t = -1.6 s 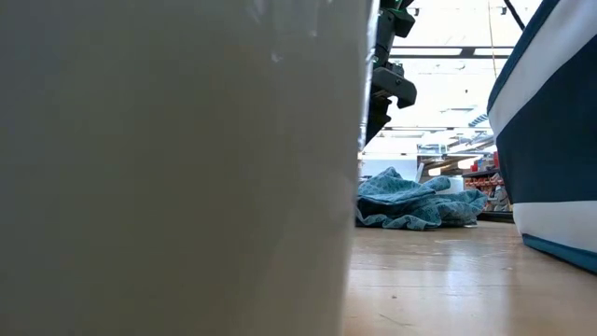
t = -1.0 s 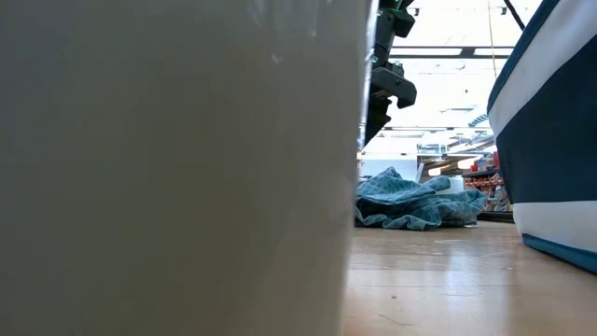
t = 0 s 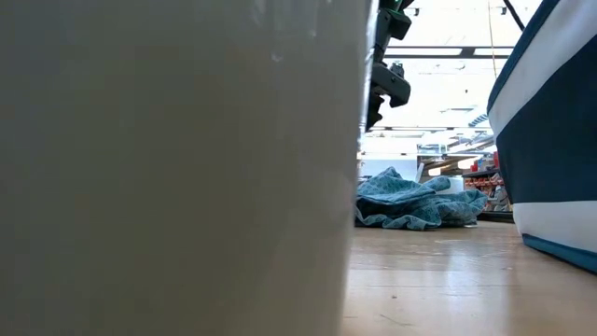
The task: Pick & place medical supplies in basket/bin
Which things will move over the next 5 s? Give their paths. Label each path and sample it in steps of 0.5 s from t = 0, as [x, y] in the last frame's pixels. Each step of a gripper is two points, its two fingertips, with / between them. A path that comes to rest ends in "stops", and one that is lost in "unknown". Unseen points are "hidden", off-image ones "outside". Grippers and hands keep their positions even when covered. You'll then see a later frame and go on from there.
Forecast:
black robot gripper: [351, 147]/[334, 140] [335, 148]/[313, 142] [322, 155]/[296, 149] [327, 190]/[300, 185] [333, 213]/[310, 210] [326, 212]/[310, 210] [315, 207]/[308, 205] [298, 168]/[291, 165] [267, 127]/[260, 122] [254, 109]/[251, 101] [252, 76]/[253, 67]

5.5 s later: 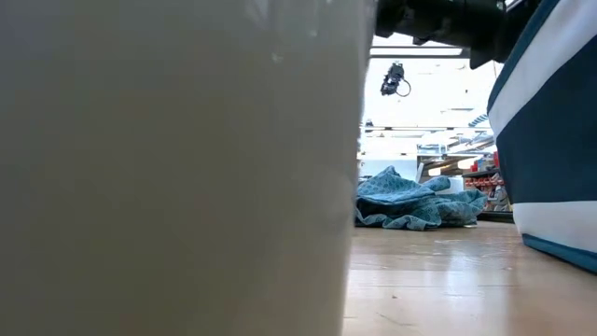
black robot gripper: [252, 23]/[255, 14] [229, 28]/[231, 19] [222, 31]/[225, 21] [220, 34]/[223, 24] [222, 37]/[224, 27] [223, 40]/[226, 31] [230, 59]/[232, 50] [244, 102]/[245, 92] [252, 117]/[252, 108] stops

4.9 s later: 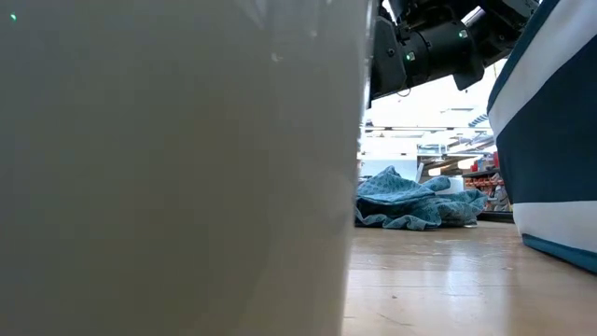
black robot gripper: [254, 119]/[254, 110] [255, 124]/[254, 110] [256, 129]/[254, 110] [257, 131]/[254, 107] [259, 131]/[255, 103] [311, 97]/[316, 72] [376, 55]/[392, 34] [420, 52]/[439, 36] [427, 82]/[440, 68] [436, 79]/[451, 65] [449, 90]/[456, 78]

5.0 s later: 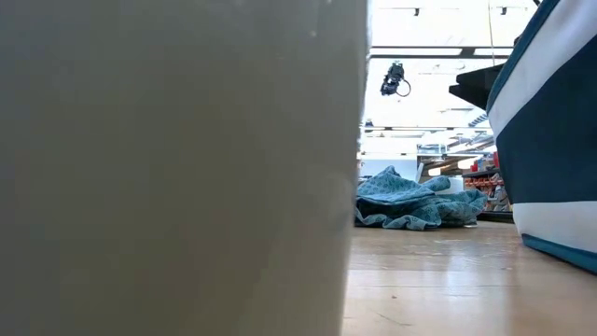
black robot gripper: [449, 90]/[456, 78] [457, 81]/[471, 68] [463, 78]/[478, 65] [467, 75]/[485, 62] [469, 74]/[489, 61] [469, 78]/[489, 64] [469, 82]/[489, 68] stops

